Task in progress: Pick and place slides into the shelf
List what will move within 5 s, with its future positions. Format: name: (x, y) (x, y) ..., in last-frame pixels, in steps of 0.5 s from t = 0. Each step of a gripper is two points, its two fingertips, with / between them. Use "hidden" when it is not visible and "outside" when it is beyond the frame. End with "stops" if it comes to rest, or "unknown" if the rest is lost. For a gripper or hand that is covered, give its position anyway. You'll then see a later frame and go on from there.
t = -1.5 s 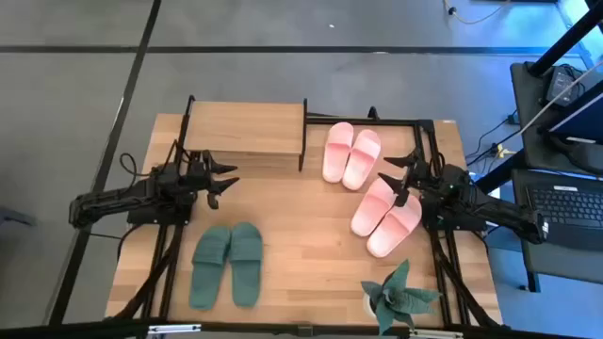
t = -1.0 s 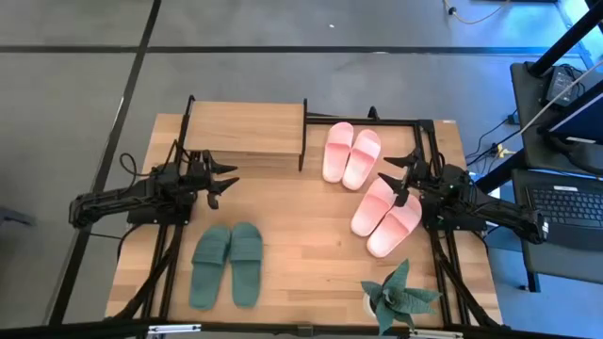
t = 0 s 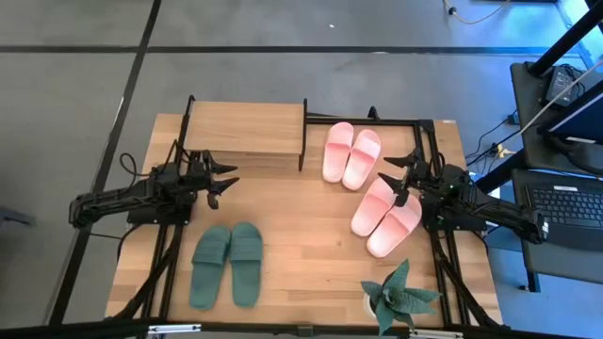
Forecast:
robot's left gripper: (238, 169)/(240, 178) (238, 169)/(240, 178) (238, 169)/(240, 178) (238, 169)/(240, 178) (238, 169)/(240, 178) (236, 164)/(238, 173) (234, 163)/(236, 176) (235, 180)/(232, 200) (249, 190)/(248, 209) (230, 230)/(229, 250) (212, 251)/(215, 269)

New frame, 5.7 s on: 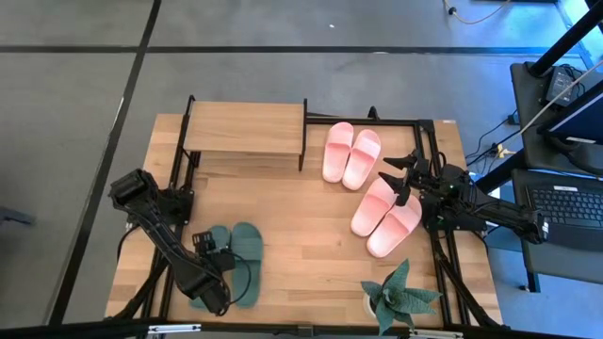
green slide: (209, 266) (211, 261) (218, 241) (226, 218) (230, 202) (229, 195) (222, 186) (217, 179) (217, 177) stops
green slide: (246, 263) (246, 263) (248, 258) (250, 251) (251, 247) stops
robot's left gripper: (212, 249)/(215, 266) (211, 240)/(215, 256) (213, 245)/(214, 247) (222, 211)/(222, 211) (232, 181)/(232, 181) (228, 180)/(228, 180) (224, 167)/(224, 167) (217, 167)/(217, 167) (222, 163)/(222, 163) (222, 160)/(222, 160) (214, 161)/(214, 161)

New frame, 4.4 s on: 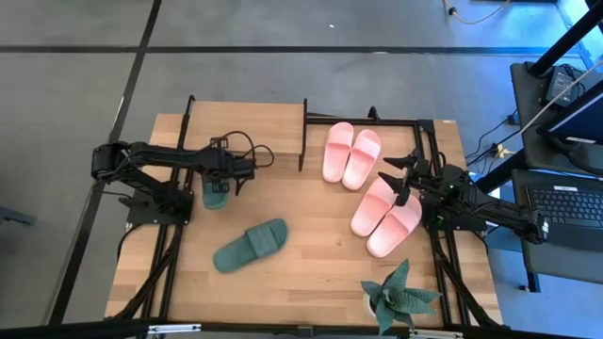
green slide: (216, 175) (214, 175) (211, 174) (212, 175) (214, 174) (213, 174) (213, 174) (213, 173) (213, 171) (213, 169) (212, 160)
robot's left gripper: (222, 161)/(222, 161) (217, 162)/(217, 162) (216, 159)/(216, 161) (217, 157)/(216, 164) (223, 160)/(222, 168) (234, 202)/(235, 210) (226, 215)/(229, 222) (223, 212)/(227, 220) (220, 207)/(223, 215) (216, 200)/(219, 208) (214, 190)/(218, 197)

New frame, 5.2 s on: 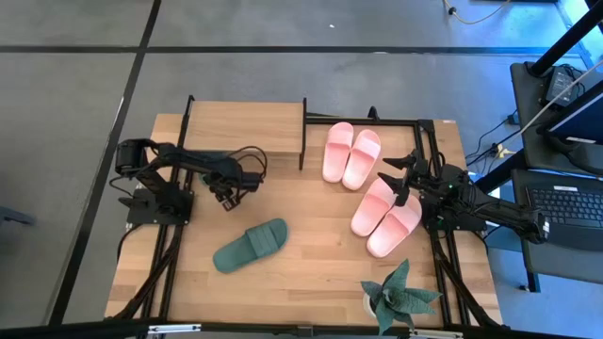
green slide: (251, 245) (251, 245) (251, 245) (251, 245) (251, 245) (252, 244) (258, 239) (259, 224) (251, 194) (238, 183) (233, 182)
robot's left gripper: (213, 184)/(218, 192) (210, 186)/(214, 194) (224, 190)/(227, 199) (243, 211)/(242, 221) (249, 235)/(246, 245) (257, 230)/(253, 238) (261, 227)/(259, 232) (260, 206)/(260, 206) (247, 178)/(247, 178) (233, 171)/(233, 171) (226, 172)/(227, 173)

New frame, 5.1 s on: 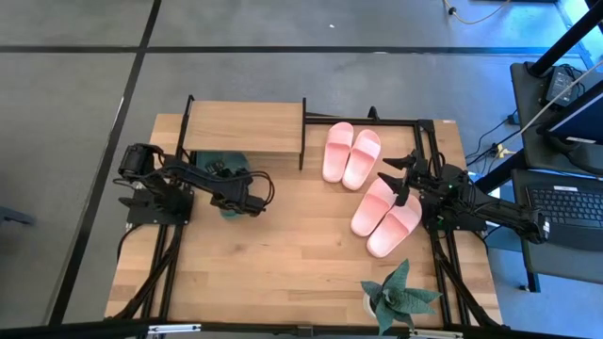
green slide: (232, 183) (231, 185) (231, 185) (231, 185) (231, 185) (233, 176) (234, 168) (234, 160) stops
robot's left gripper: (226, 171)/(227, 173) (224, 171)/(227, 177) (226, 178)/(231, 188) (235, 227)/(235, 240) (227, 226)/(229, 238) (230, 213)/(233, 225) (231, 198)/(236, 208) (229, 187)/(236, 196) (229, 187)/(236, 196) (260, 192)/(264, 202) (290, 189)/(290, 201)

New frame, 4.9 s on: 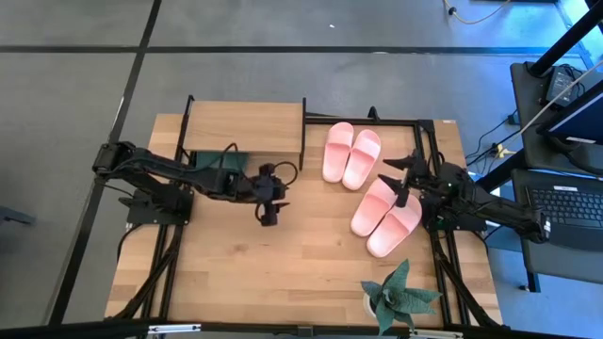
pink slide: (362, 159) (362, 159) (362, 159) (362, 159) (362, 159) (346, 152) (317, 142) (288, 131) (269, 124) stops
robot's left gripper: (289, 190)/(289, 203) (297, 175)/(298, 188) (271, 154)/(274, 168) (260, 152)/(264, 165) (260, 153)/(264, 165) (260, 154)/(264, 166) (260, 154)/(263, 166) (249, 148)/(253, 160) stops
robot's right gripper: (378, 175)/(383, 161) (376, 170)/(383, 156) (360, 165)/(368, 151) (364, 161)/(373, 149) (368, 153)/(374, 147) (368, 149)/(369, 149) (348, 113)/(348, 113) (299, 108)/(300, 108) (274, 111)/(274, 110) (278, 107)/(279, 107) (279, 110)/(282, 107)

